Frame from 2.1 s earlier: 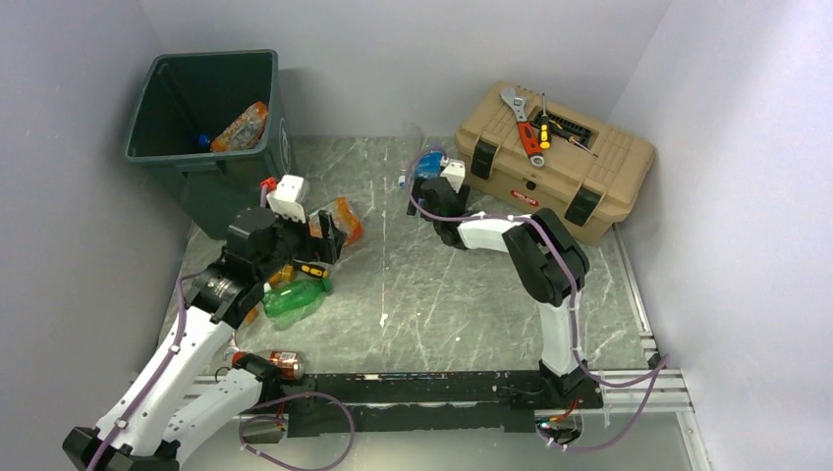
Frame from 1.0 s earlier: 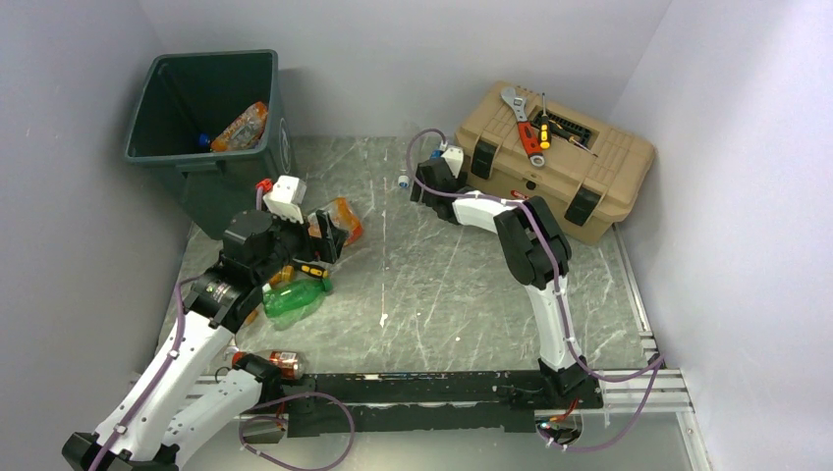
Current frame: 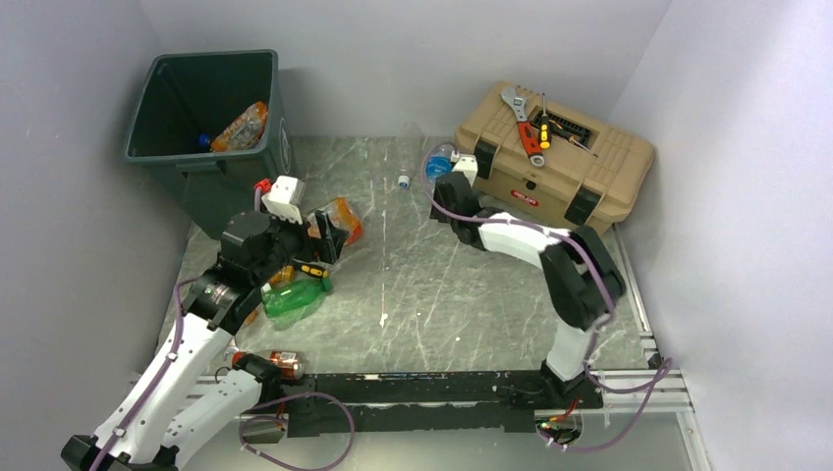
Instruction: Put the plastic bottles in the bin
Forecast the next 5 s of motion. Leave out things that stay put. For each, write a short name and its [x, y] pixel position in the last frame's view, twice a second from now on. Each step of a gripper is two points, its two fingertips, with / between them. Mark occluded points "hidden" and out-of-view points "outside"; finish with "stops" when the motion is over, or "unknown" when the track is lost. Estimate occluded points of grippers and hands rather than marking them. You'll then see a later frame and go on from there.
blue-label plastic bottle: [439, 169] [417, 225] [418, 263] [424, 276] [421, 277] [423, 271] [435, 259] [441, 249] [436, 251] stops
robot's left gripper: [310, 223]/[347, 232] [310, 221]/[345, 236] [370, 235]/[387, 273] [412, 257]/[407, 301] [417, 263]/[414, 289] [421, 267]/[421, 276] [432, 251]/[435, 258] [444, 246]/[445, 251] [433, 230]/[442, 260] [403, 168]/[427, 201] [425, 197]/[451, 218]
robot's right gripper: [434, 206]/[446, 207] [429, 266]/[441, 263] [448, 297]/[459, 292] [451, 308]/[462, 301] [445, 306]/[455, 299] [439, 294]/[466, 272] [461, 292]/[481, 261] [437, 283]/[449, 253] [427, 274]/[428, 267] stops

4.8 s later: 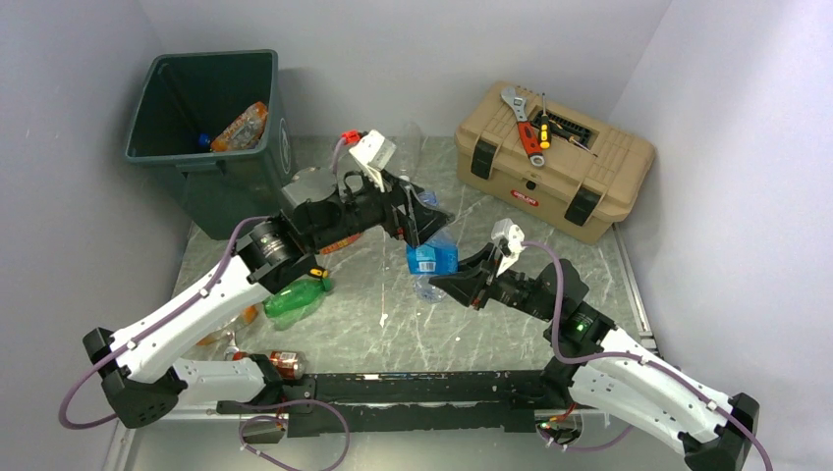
blue-label plastic bottle: [432, 251] [430, 250] [361, 181] [275, 94] [237, 77] [237, 121] [235, 138] [230, 143] stops
robot's left gripper: [425, 191]/[453, 214] [430, 201]/[446, 214] [420, 186]/[430, 194] [247, 26]/[266, 27] [197, 26]/[213, 25] [213, 62]/[254, 56] [201, 34]/[256, 28] [321, 170]/[362, 185] [334, 218]/[368, 239] stops
robot's right gripper: [431, 276]/[434, 270] [430, 276]/[433, 270] [425, 286]/[443, 254] [439, 286]/[459, 260] [443, 301]/[460, 281] [439, 303]/[457, 284] [433, 290]/[457, 276] [430, 257]/[462, 253] [397, 209]/[430, 210] [393, 191]/[423, 191] [398, 188]/[417, 188]

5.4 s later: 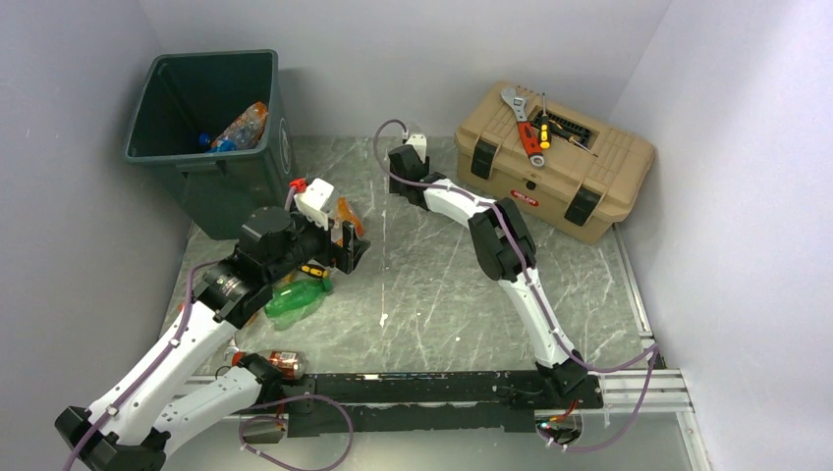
clear plastic bottle with blue-white cap: [409, 152] [407, 150] [412, 169] [428, 236] [423, 267] [424, 272] [426, 275] [434, 268] [427, 229] [424, 215] [427, 218]
robot's left gripper: [334, 222]/[368, 242] [330, 221]/[365, 240] [320, 216]/[355, 240] [365, 209]/[382, 256] [415, 247]/[405, 290] [430, 257]/[416, 292] [430, 259]/[421, 284] [436, 251]/[435, 279] [434, 205]/[445, 220] [449, 212]/[455, 224] [441, 211]/[454, 236]
robot's right gripper: [398, 184]/[416, 185] [406, 190]/[416, 191] [412, 201]/[423, 200] [455, 288]/[464, 282] [454, 305]/[462, 299] [449, 307]/[456, 300] [451, 307]/[458, 300] [465, 288]/[489, 259] [473, 288]/[495, 260] [430, 266]/[447, 241] [409, 265]/[418, 249]

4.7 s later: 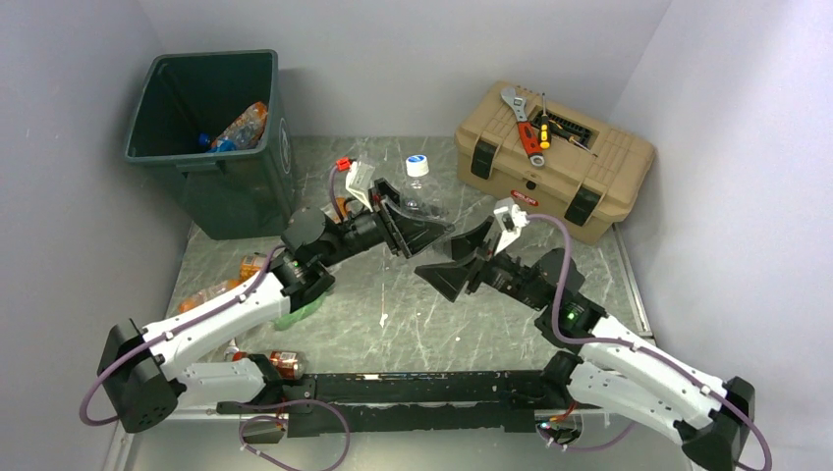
clear plastic bottle with blue-white cap: [424, 216] [428, 219] [427, 221] [426, 224] [384, 192] hidden hidden [252, 113] [252, 110] [239, 113] [221, 122]
robot's left gripper: [447, 212]/[454, 225] [425, 203]/[442, 232] [407, 159]/[432, 187] [423, 181]/[440, 196] [397, 162]/[411, 172] [250, 60]/[276, 64] [169, 16]/[195, 16] [215, 53]/[233, 51] [201, 58]/[249, 49] [203, 73]/[252, 62] [316, 139]/[361, 153]
robot's right gripper: [416, 266]/[430, 243] [412, 265]/[421, 248] [414, 270]/[424, 253] [411, 274]/[421, 257] [416, 282]/[436, 252] [453, 271]/[479, 247] [441, 292]/[464, 270] [449, 294]/[471, 270] [446, 295]/[469, 270] [443, 295]/[467, 270] [435, 291]/[459, 269]

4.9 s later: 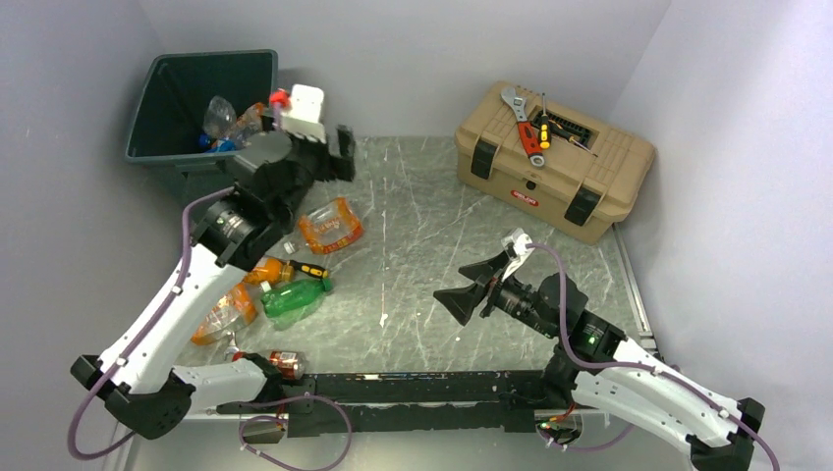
flattened orange-label plastic bottle: [328, 228] [328, 228] [328, 228] [328, 228] [328, 228] [328, 228] [329, 228] [345, 234] [394, 250] [398, 281] [398, 281]
robot's left gripper: [308, 132]/[353, 142] [326, 217]/[362, 241] [292, 235]/[334, 249] [277, 233]/[320, 241] [280, 233]/[323, 241] [283, 234]/[326, 243] [284, 234]/[327, 243] [284, 234]/[327, 243] [285, 235]/[328, 243] [288, 235]/[330, 243] [341, 280]/[363, 282]
robot's right gripper: [435, 291]/[459, 268] [429, 303]/[454, 285] [383, 303]/[405, 288] [360, 252]/[390, 246] [360, 222]/[389, 217] [348, 218]/[376, 210] [341, 222]/[365, 214] [362, 221]/[363, 221] [420, 246]/[422, 247] [420, 257]/[447, 265] [410, 228]/[427, 225]

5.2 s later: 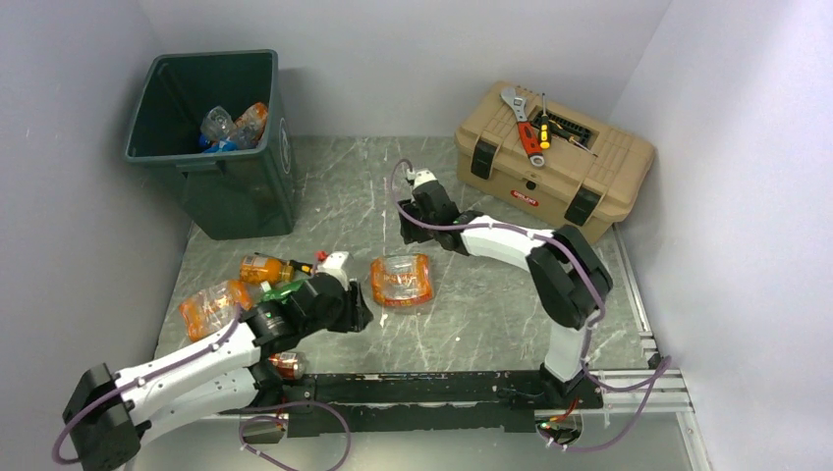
flattened orange-label plastic bottle: [398, 281] [402, 294] [411, 298] [418, 302] [418, 303] [417, 302] [417, 302] [415, 302] [415, 303] [422, 288] [429, 271]
robot's left gripper: [355, 312]/[371, 314] [379, 320]/[396, 322] [370, 300]/[392, 299] [365, 281]/[394, 277] [384, 310]/[408, 305] [389, 312]/[401, 309] [391, 312]/[399, 309] [389, 312]/[397, 309] [387, 312]/[394, 309] [364, 316]/[387, 311] [341, 261]/[370, 262]
robot's right gripper: [402, 232]/[418, 228] [416, 263]/[432, 260] [424, 284]/[441, 285] [428, 292]/[454, 295] [432, 287]/[457, 293] [428, 300]/[452, 305] [424, 300]/[447, 310] [417, 301]/[434, 313] [410, 309]/[420, 317] [414, 308]/[423, 311] [441, 295]/[452, 284]

